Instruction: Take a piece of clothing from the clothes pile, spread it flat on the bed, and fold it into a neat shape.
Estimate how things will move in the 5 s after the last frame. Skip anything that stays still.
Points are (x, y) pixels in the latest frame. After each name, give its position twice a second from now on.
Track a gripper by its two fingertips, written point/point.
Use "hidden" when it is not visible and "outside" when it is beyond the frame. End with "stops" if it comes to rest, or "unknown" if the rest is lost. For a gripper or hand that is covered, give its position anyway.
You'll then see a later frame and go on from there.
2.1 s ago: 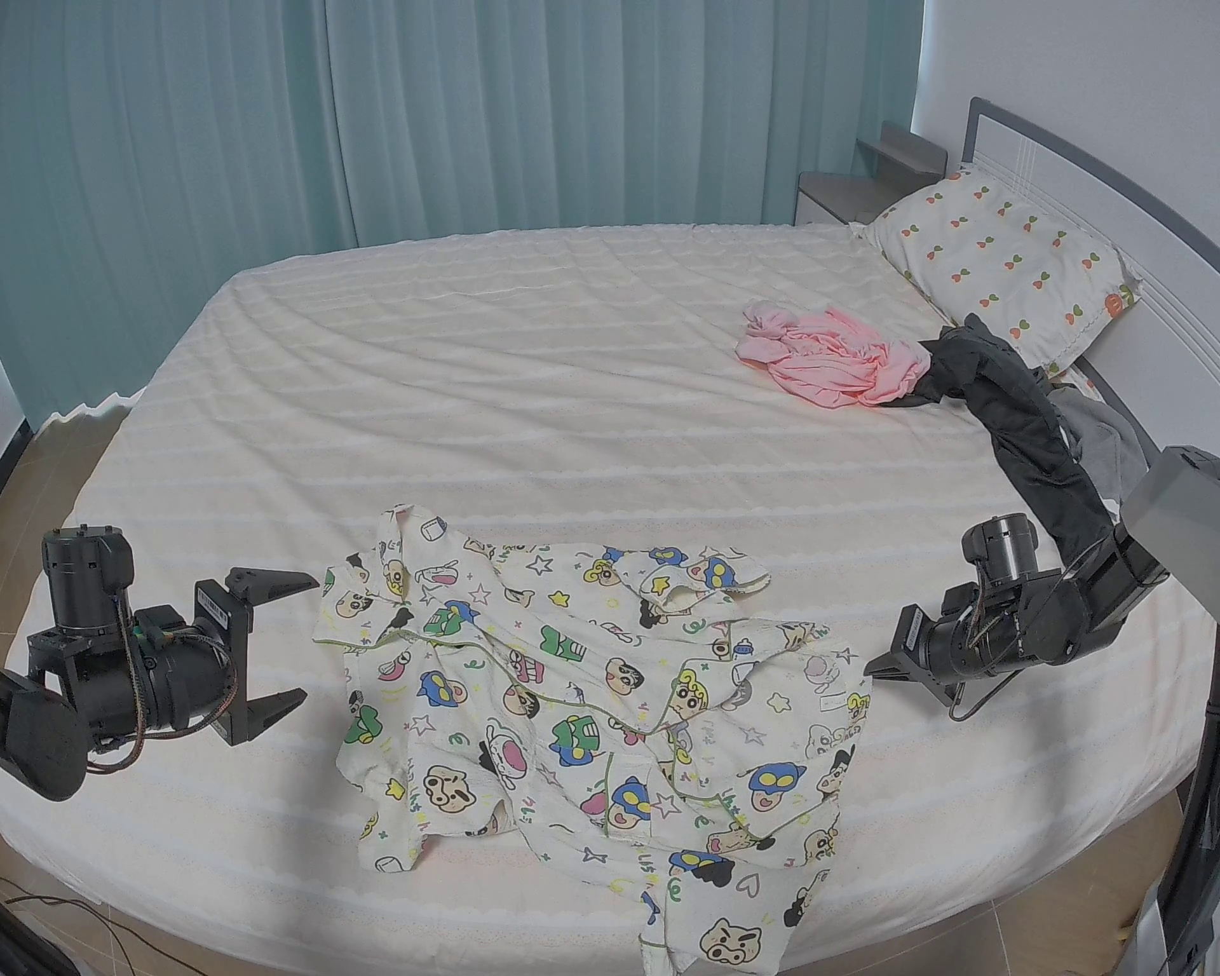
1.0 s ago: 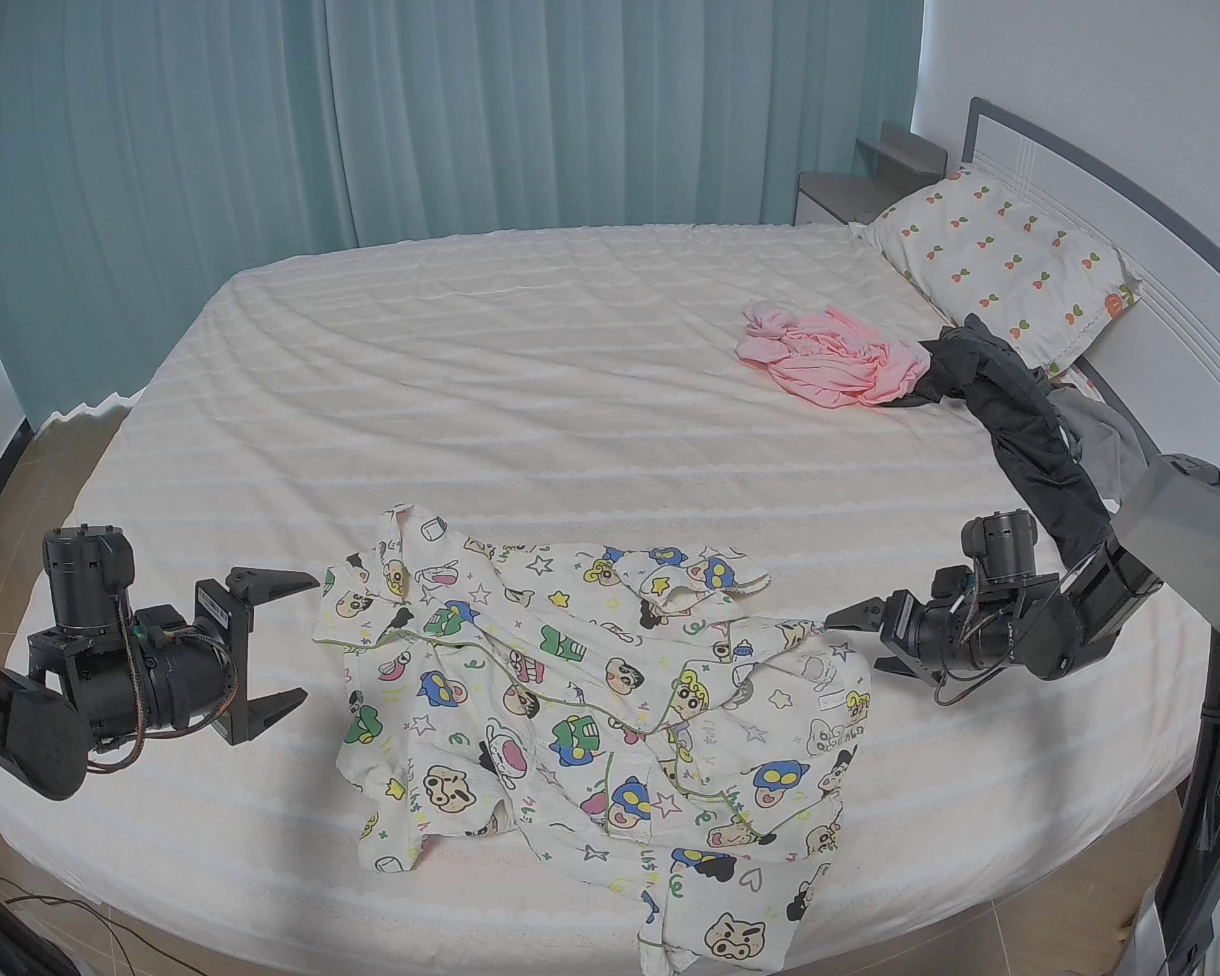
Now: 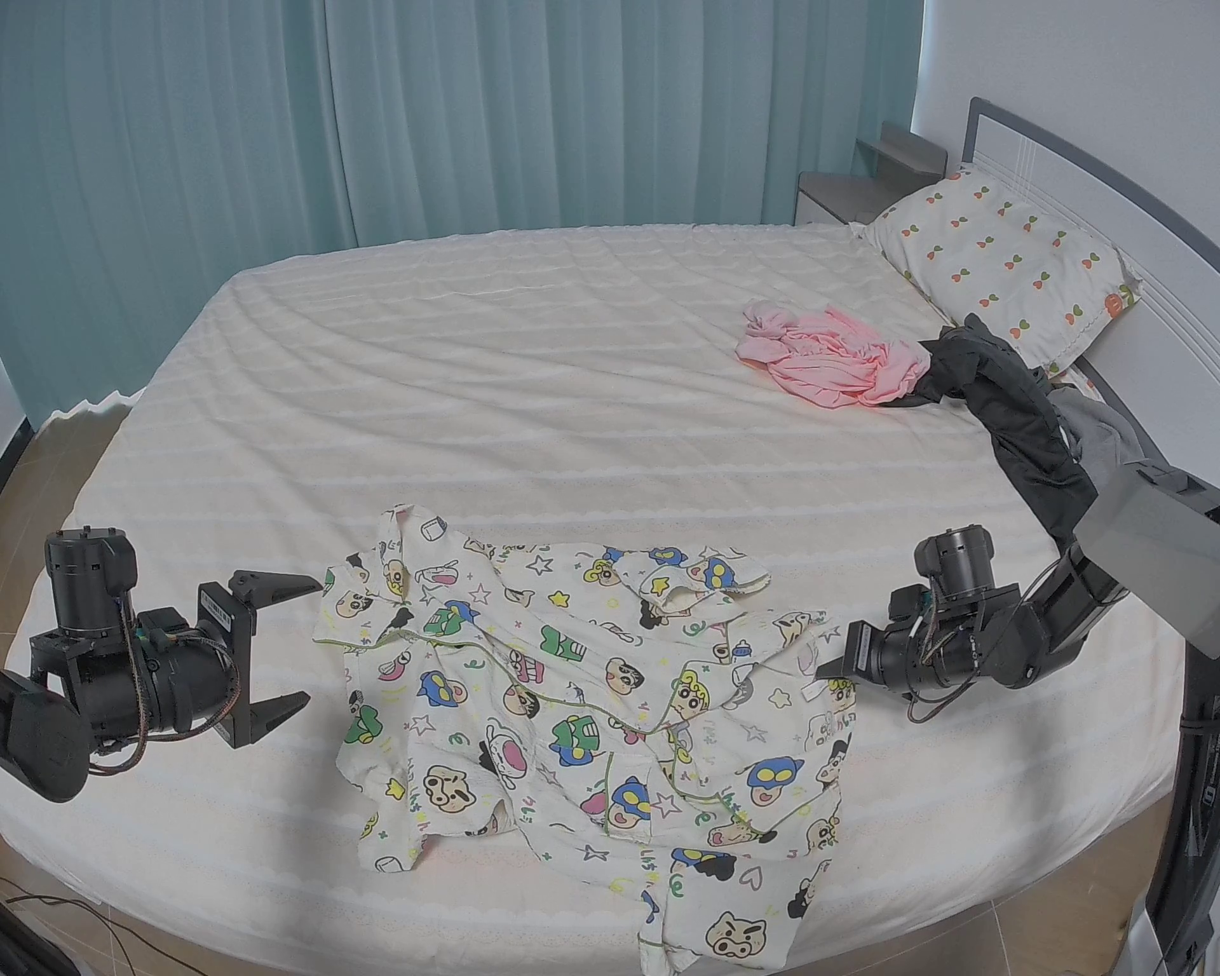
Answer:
cartoon print pajama shirt: (597, 711) (623, 715) (654, 702) (657, 704) (658, 705) (658, 705) (658, 705) (656, 705) (640, 709) stops
robot's left gripper: (307, 694)/(317, 588) (319, 702)/(332, 598) (330, 736)/(360, 647) (360, 804)/(411, 732) (346, 853)/(421, 810) (362, 858)/(439, 819) (396, 841)/(408, 834) (379, 836)/(383, 835) (331, 819)/(335, 817) stops
robot's right gripper: (821, 673)/(823, 674) (916, 633)/(919, 634) (959, 600)/(961, 602) (951, 591)/(992, 632) (957, 631)/(1000, 675) (942, 635)/(990, 693) (912, 651)/(961, 699) (870, 792)/(930, 808) (827, 852)/(895, 852) (792, 883)/(868, 872) (847, 891)/(851, 890)

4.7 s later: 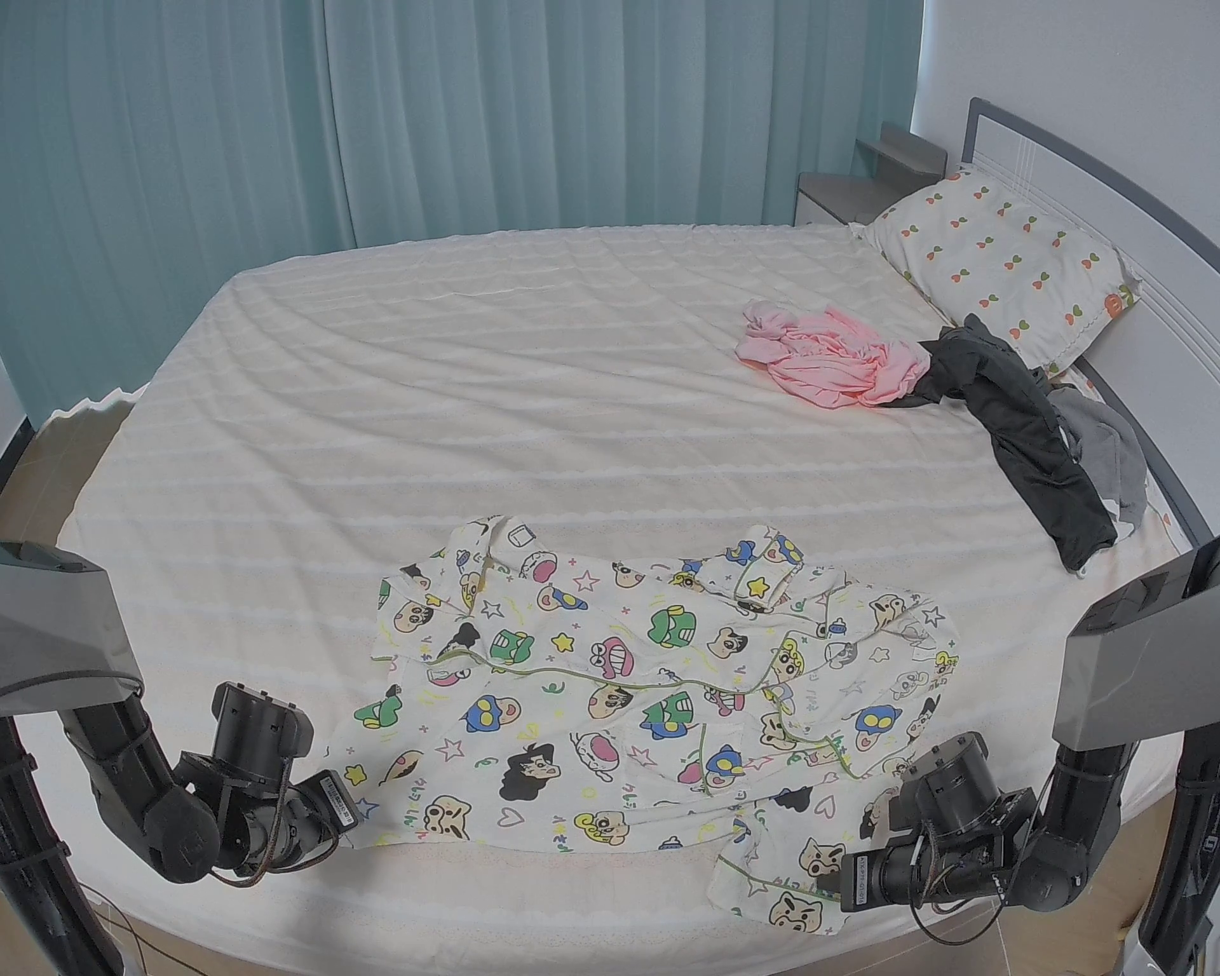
cartoon print pajama shirt: (640, 709) (635, 715) (624, 739) (616, 752) (613, 757) (612, 757) (610, 757) (610, 757) (607, 752) stops
robot's left gripper: (334, 815)/(338, 814) (326, 838)/(330, 837) (312, 877)/(316, 877) (306, 910)/(310, 910) (268, 909)/(350, 912) (267, 786)/(349, 761) (338, 614)/(423, 579) (384, 602)/(470, 598) (331, 531)/(410, 538) (274, 453)/(349, 450) (264, 540)/(339, 522)
robot's right gripper: (820, 880)/(847, 876) (861, 899)/(865, 898) (886, 912)/(890, 911) (893, 924)/(897, 923) (870, 933)/(920, 914) (865, 857)/(939, 839) (876, 826)/(945, 808) (872, 851)/(941, 825) (872, 851)/(941, 824) (873, 849)/(942, 823) (874, 839)/(941, 818)

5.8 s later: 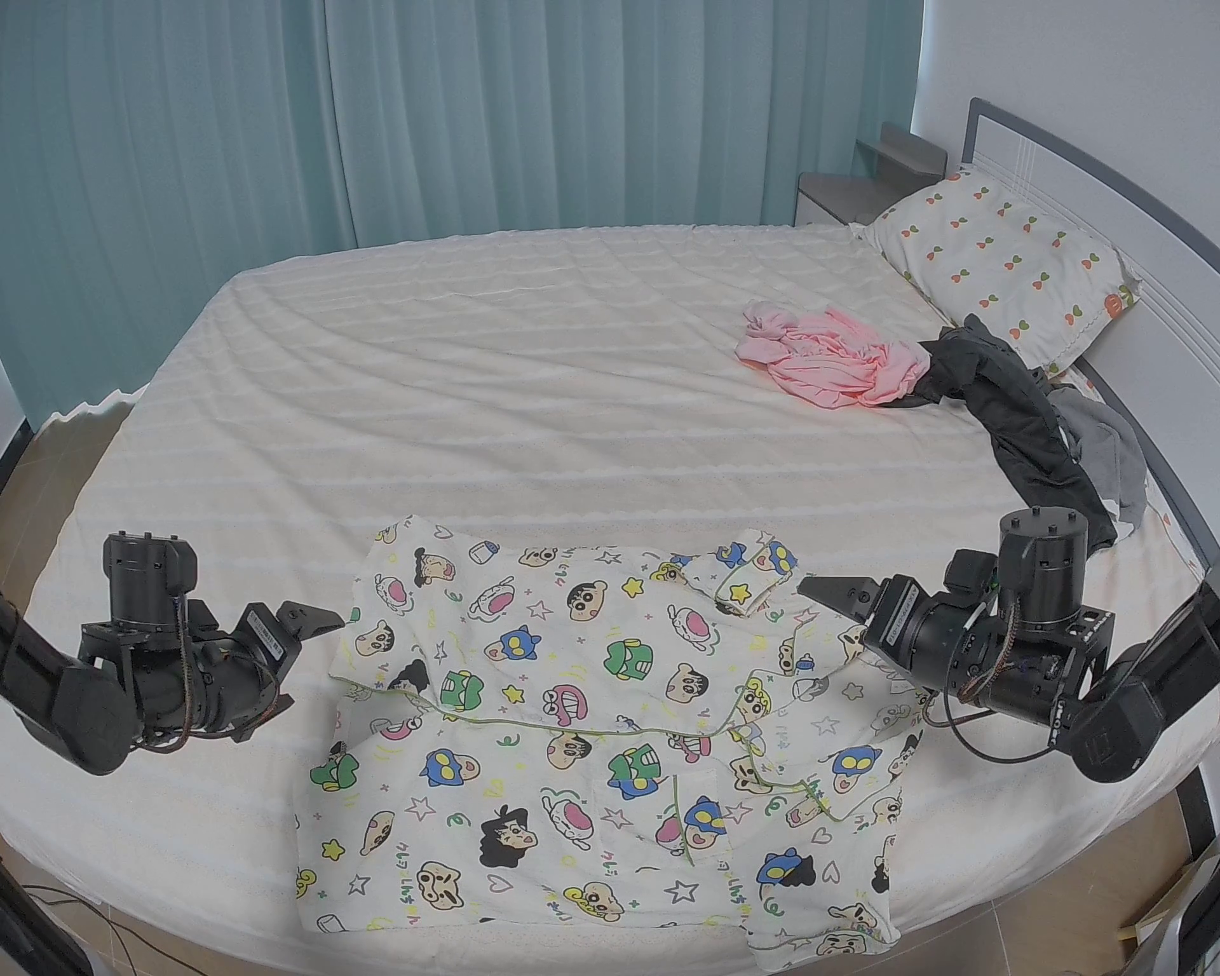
robot's left gripper: (292, 697)/(339, 624) (328, 682)/(355, 599) (329, 690)/(364, 617) (342, 690)/(379, 621) (348, 669)/(350, 666) (327, 687)/(329, 684) (311, 708)/(320, 691) (278, 742)/(327, 684) (286, 798)/(347, 759) (293, 804)/(349, 761) (318, 760)/(320, 758)
robot's right gripper: (804, 587)/(862, 638) (817, 593)/(860, 647) (816, 620)/(861, 671) (815, 624)/(860, 675) (810, 629)/(855, 678) (805, 641)/(851, 688) (797, 654)/(845, 700) (804, 646)/(849, 691) (803, 650)/(849, 693) (798, 658)/(845, 700) (798, 659)/(845, 701)

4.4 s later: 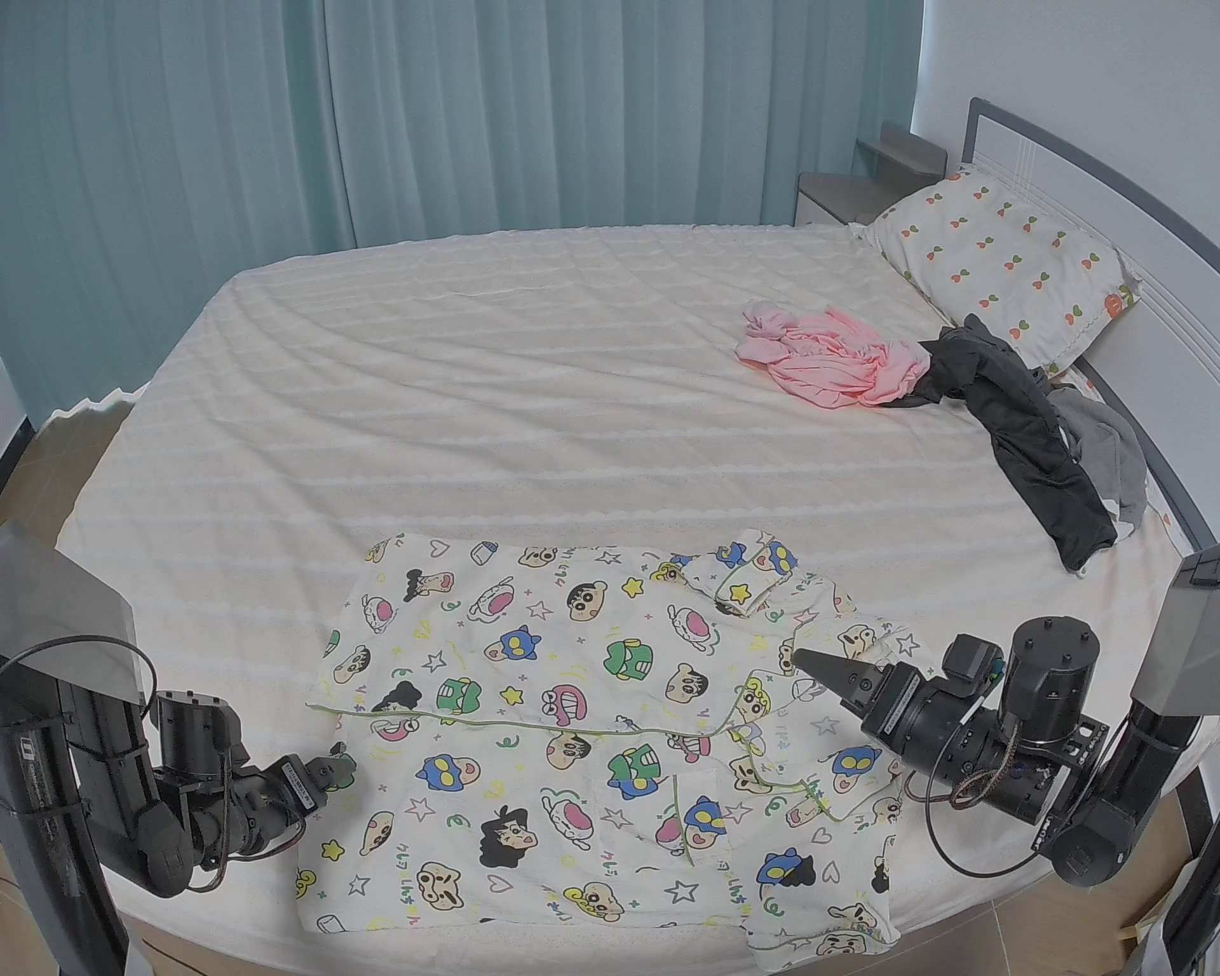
cartoon print pajama shirt: (599, 747) (599, 747) (596, 747) (595, 747) (595, 747) (595, 747) (595, 754) (595, 770) (595, 780) (596, 781) (600, 772)
robot's left gripper: (288, 808)/(348, 769) (317, 762)/(323, 756) (309, 731)/(311, 728) (266, 708)/(269, 706) (281, 715)/(282, 712) (290, 706)/(290, 703) (276, 683)/(276, 680) (271, 672)/(271, 668) stops
robot's right gripper: (798, 658)/(846, 700) (797, 659)/(845, 701) (798, 659)/(845, 701) (798, 659)/(845, 701) (799, 652)/(846, 695) (742, 555)/(796, 610) (739, 548)/(792, 601) (737, 554)/(791, 607) (729, 562)/(785, 613) (707, 567)/(765, 616) (700, 420)/(751, 474)

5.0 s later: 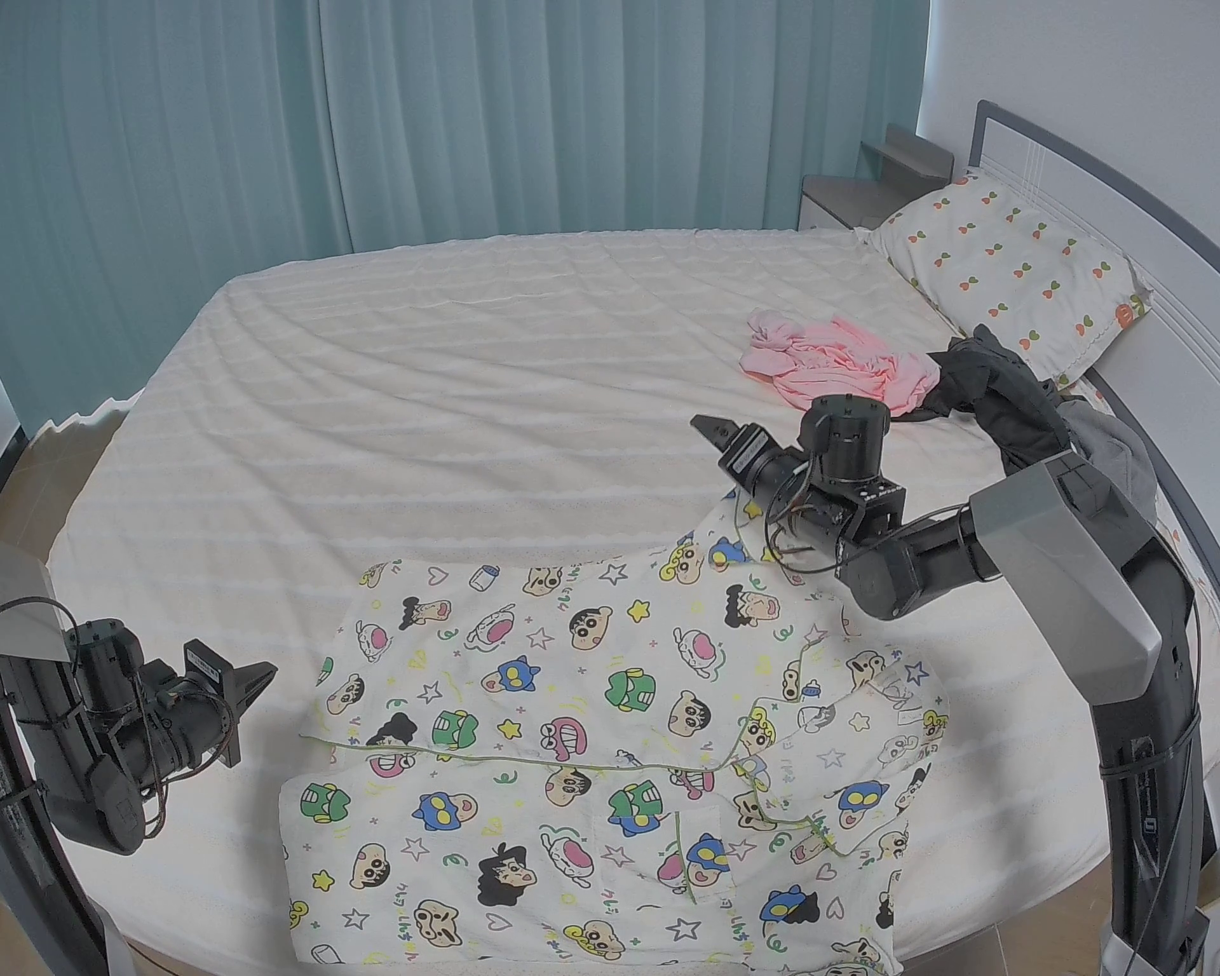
cartoon print pajama shirt: (600, 772) (599, 776) (599, 777) (599, 777) (599, 778) (599, 778) (599, 778) (599, 778) (599, 789) (599, 806) (599, 812)
robot's right gripper: (700, 420)/(751, 474) (712, 474)/(775, 507) (740, 521)/(804, 548) (756, 537)/(812, 584) (735, 528)/(786, 579) (731, 443)/(783, 494) (728, 451)/(783, 502) (731, 538)/(792, 586) (706, 552)/(768, 602) (700, 560)/(762, 608) (693, 546)/(756, 593)

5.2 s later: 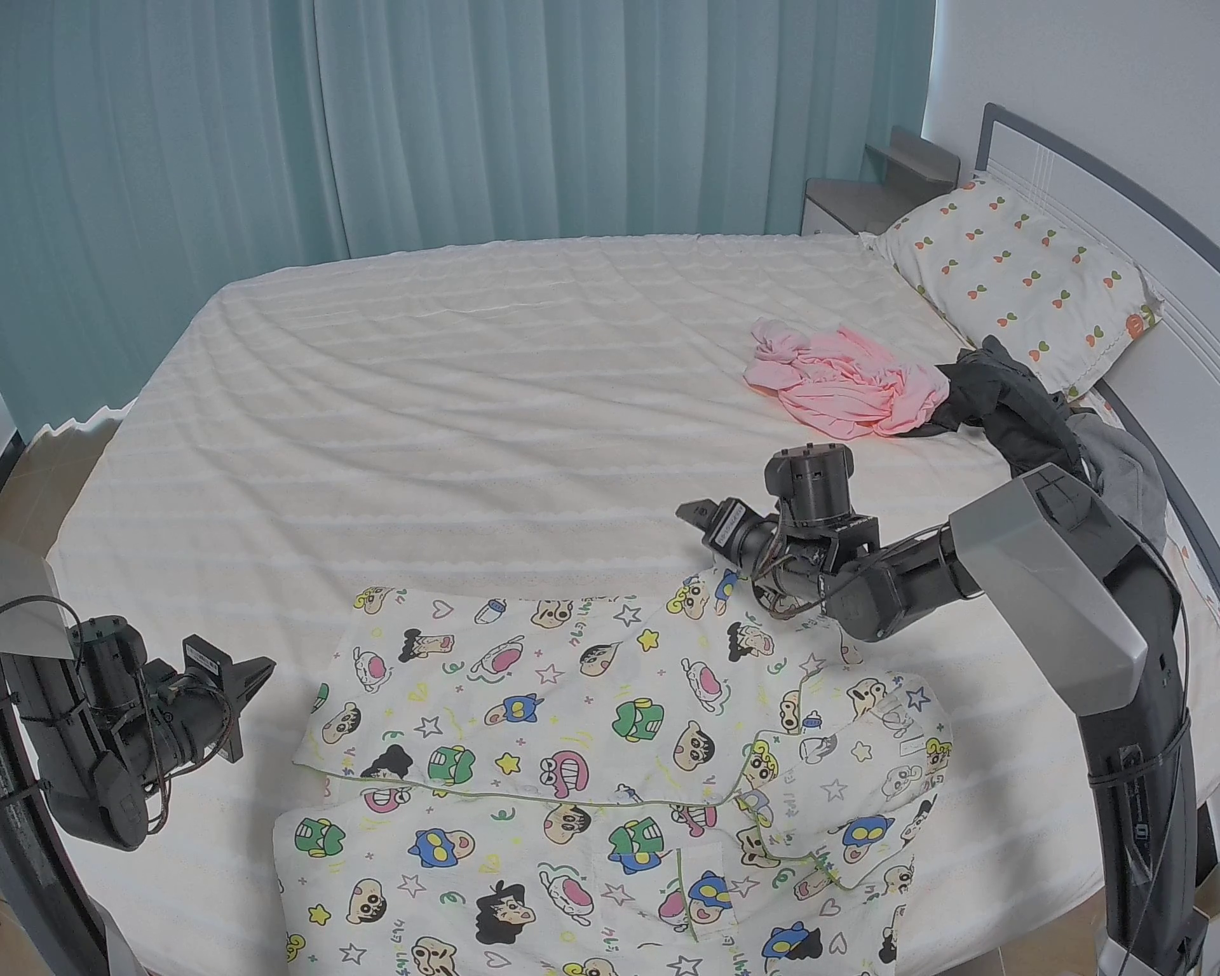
cartoon print pajama shirt: (599, 812) (599, 812) (599, 812) (599, 812) (599, 811) (599, 808) (599, 778) (600, 708) (602, 662) stops
robot's left gripper: (269, 665)/(268, 661) (269, 665)/(269, 661) (269, 665)/(269, 661) (270, 666)/(269, 662) (270, 666)/(270, 662) (270, 665)/(269, 661) (276, 670)/(276, 666) (285, 701)/(285, 698) (308, 820)/(311, 819) (305, 837)/(340, 824) (309, 844)/(371, 807)
robot's right gripper: (684, 512)/(745, 558) (681, 472)/(741, 511) (713, 515)/(779, 550) (665, 537)/(732, 567) (639, 472)/(703, 505) (705, 516)/(769, 550) (795, 616)/(859, 646) (876, 772)/(935, 778) (879, 787)/(938, 788) (866, 810)/(928, 807) (856, 821)/(919, 815)

